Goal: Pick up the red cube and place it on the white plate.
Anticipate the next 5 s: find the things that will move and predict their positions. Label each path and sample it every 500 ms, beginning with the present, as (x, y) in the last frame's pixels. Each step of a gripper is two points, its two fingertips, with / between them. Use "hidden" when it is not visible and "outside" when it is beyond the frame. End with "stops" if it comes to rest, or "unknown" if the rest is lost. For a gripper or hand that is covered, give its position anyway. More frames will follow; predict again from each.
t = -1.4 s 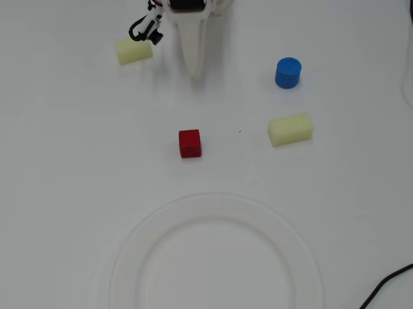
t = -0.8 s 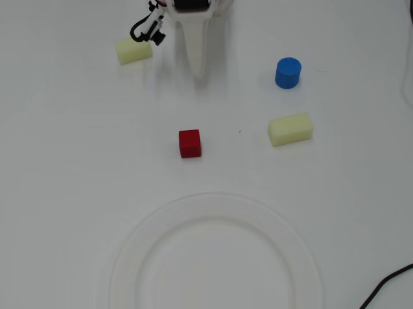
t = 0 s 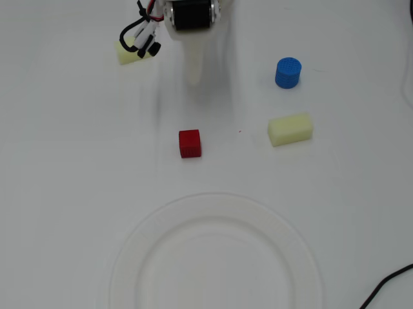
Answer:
red cube: (190, 144) (186, 141) (183, 138) (180, 135) (204, 133) (217, 178) (207, 249) (198, 276) stops
white robot gripper: (194, 84)/(196, 70) (188, 107)/(190, 89) (182, 129)/(185, 108) (176, 152)/(180, 127) (200, 147)/(203, 130) (215, 193)/(216, 175) (221, 229)/(219, 208) (215, 168)/(211, 152) (200, 59)/(199, 54) (198, 65)/(198, 62) (198, 78)/(198, 75)

